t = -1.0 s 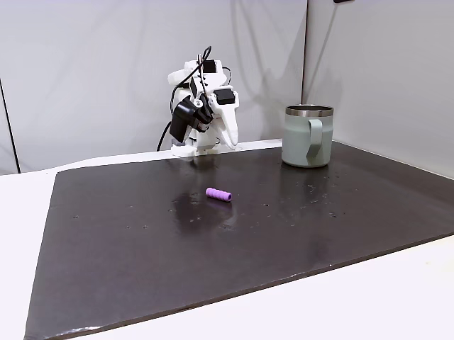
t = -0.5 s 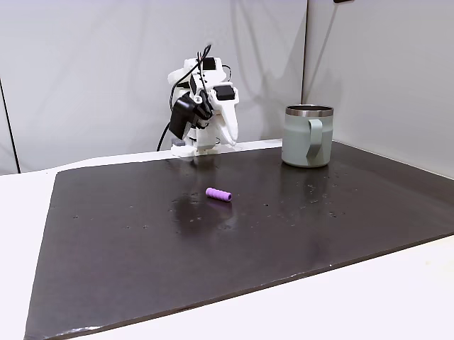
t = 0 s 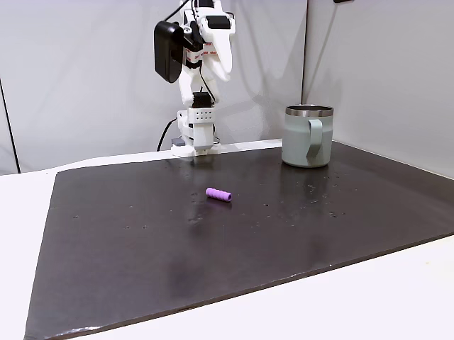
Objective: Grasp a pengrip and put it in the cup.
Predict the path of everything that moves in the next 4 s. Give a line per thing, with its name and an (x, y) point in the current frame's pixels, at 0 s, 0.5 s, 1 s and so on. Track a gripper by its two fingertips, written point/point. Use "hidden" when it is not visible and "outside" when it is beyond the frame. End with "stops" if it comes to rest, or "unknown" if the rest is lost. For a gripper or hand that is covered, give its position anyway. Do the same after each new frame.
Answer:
purple pen grip: (219, 195) (219, 195) (219, 195) (219, 195) (219, 195) (223, 175) (235, 124) (276, 95) (302, 77)
white robot gripper: (228, 72)/(227, 80) (198, 107)/(200, 109) (187, 161)/(189, 155) (195, 184)/(198, 177) (209, 195)/(211, 187) (222, 181)/(223, 174) (236, 128)/(234, 124) (280, 96)/(273, 96) (307, 76)/(297, 79)

